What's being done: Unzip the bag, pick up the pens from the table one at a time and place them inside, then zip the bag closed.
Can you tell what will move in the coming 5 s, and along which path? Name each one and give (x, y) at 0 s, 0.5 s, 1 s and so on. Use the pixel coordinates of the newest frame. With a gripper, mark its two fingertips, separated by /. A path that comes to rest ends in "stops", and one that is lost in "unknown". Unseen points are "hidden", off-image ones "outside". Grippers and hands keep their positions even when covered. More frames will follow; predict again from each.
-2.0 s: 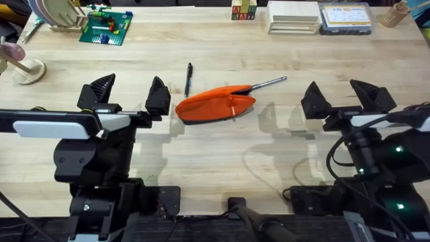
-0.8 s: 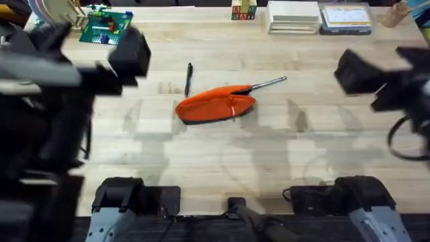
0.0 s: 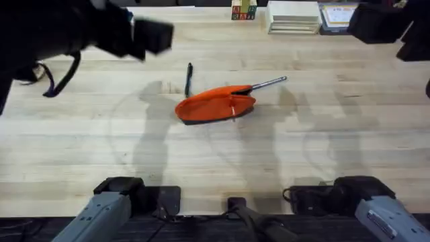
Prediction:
left gripper: (144, 0)/(173, 30) (158, 60)/(180, 106) (161, 78)/(168, 122) (176, 91)/(172, 127) (188, 97)/(182, 127) (192, 99)/(188, 123) (191, 103)/(188, 116) (190, 106)/(188, 111) stops
right gripper: (361, 3)/(417, 3) (359, 1)/(415, 1) (359, 1)/(415, 1) (359, 1)/(415, 1) (359, 1)/(415, 1) (345, 14)/(390, 13) (307, 45)/(326, 42) (259, 84)/(261, 78) (223, 107)/(222, 101) (213, 107)/(212, 100) (221, 100)/(220, 93)

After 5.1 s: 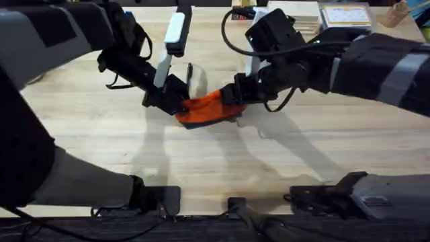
left gripper: (190, 106)/(188, 111) (190, 106)/(188, 111) (190, 106)/(188, 111) (189, 107)/(187, 111) (188, 107)/(186, 112) (188, 107)/(186, 112) (190, 101)/(187, 120) (186, 85)/(181, 115) (174, 66)/(170, 101) (169, 57)/(166, 96) (169, 55)/(165, 95)
right gripper: (222, 99)/(221, 92) (221, 98)/(220, 94) (207, 103)/(207, 99) (194, 109)/(194, 105) (187, 115)/(191, 103) (190, 118)/(210, 84) (200, 122)/(218, 77) (215, 112)/(233, 66) (232, 92)/(245, 53) (236, 82)/(241, 54) (231, 80)/(233, 66)

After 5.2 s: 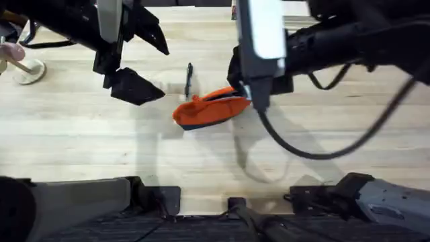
right gripper: (228, 79)/(230, 71) (219, 97)/(219, 91) (216, 98)/(216, 93) (216, 106)/(213, 96) (222, 119)/(208, 89) (226, 87)/(229, 59) (229, 54)/(250, 30) (239, 31)/(266, 34) (246, 16)/(267, 49) (262, 10)/(277, 52) (267, 24)/(285, 61)

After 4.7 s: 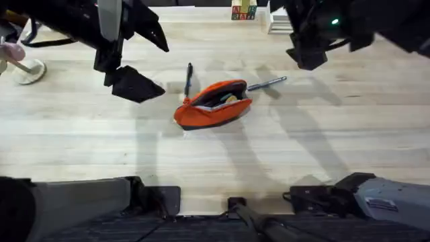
silver pen: (267, 83) (267, 83) (267, 83) (267, 83) (268, 85) (268, 82) (280, 62) (280, 40) hidden hidden hidden
right gripper: (270, 12)/(286, 51) (265, 31)/(284, 67) (260, 51)/(281, 82) (255, 70)/(278, 98) (266, 84)/(270, 89) (266, 80)/(270, 83) (277, 55)/(283, 58) (276, 32)/(282, 34) (242, 74)/(246, 77) (220, 102)/(223, 106) (216, 106)/(218, 110)

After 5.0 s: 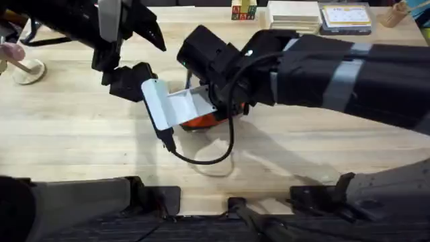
black pen: (188, 80) (188, 80) (188, 80) (188, 80) (188, 80) (188, 80) (188, 80) (188, 80) (188, 80) (188, 80) (179, 82)
left gripper: (165, 51)/(162, 91) (135, 46)/(138, 85) (130, 45)/(134, 84) (130, 44)/(135, 82) (143, 33)/(153, 68) (176, 36)/(163, 56) (191, 39)/(165, 49) (196, 46)/(168, 48) (200, 58)/(167, 58) (203, 70)/(165, 68) (185, 75)/(181, 74)
right gripper: (216, 106)/(218, 110) (215, 106)/(218, 110) (207, 96)/(221, 124) (210, 94)/(219, 125) (225, 81)/(217, 124) (227, 82)/(217, 125) (227, 82)/(217, 125) (228, 82)/(218, 125) (229, 83)/(219, 126) stops

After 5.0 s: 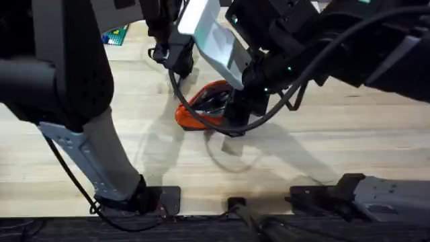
black pen: (179, 82) (175, 60) (175, 40) (201, 42) (225, 47) (237, 69) (231, 91) (224, 102) stops
left gripper: (185, 75)/(181, 74) (182, 50)/(177, 49) (185, 28)/(179, 27) (206, 36)/(205, 39) (225, 47)/(228, 52) (234, 68)/(238, 73) (232, 88)/(235, 94) (225, 96)/(232, 107) (212, 80)/(231, 103) (179, 57)/(189, 72) (165, 57)/(171, 73)
right gripper: (230, 85)/(220, 128) (235, 77)/(222, 123) (262, 51)/(239, 101) (264, 40)/(241, 89) (266, 31)/(243, 80) (267, 32)/(245, 81) (270, 31)/(248, 79) (271, 24)/(250, 71) (270, 25)/(248, 72) (261, 34)/(240, 76) (251, 39)/(231, 79)

